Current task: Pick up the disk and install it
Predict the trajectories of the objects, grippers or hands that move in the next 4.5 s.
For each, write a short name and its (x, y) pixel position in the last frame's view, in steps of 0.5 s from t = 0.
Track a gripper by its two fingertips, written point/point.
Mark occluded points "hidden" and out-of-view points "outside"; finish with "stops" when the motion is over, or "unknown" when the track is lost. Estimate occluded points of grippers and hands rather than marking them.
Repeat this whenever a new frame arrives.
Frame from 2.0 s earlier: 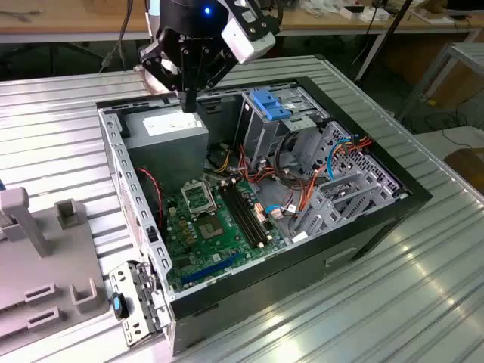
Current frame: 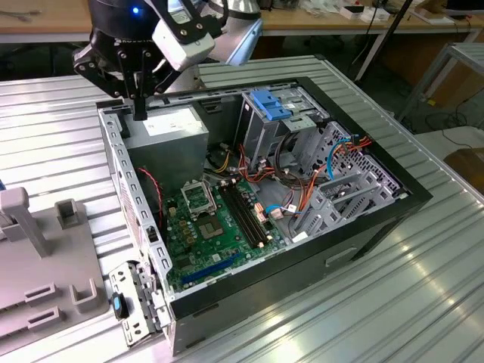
gripper: (146, 116)/(146, 117) (130, 119)/(129, 119) (116, 121)/(116, 122) (98, 122)/(98, 123) (74, 123)/(74, 123) (56, 125)/(56, 125) (34, 127)/(34, 127) (9, 129)/(9, 130) outside outside

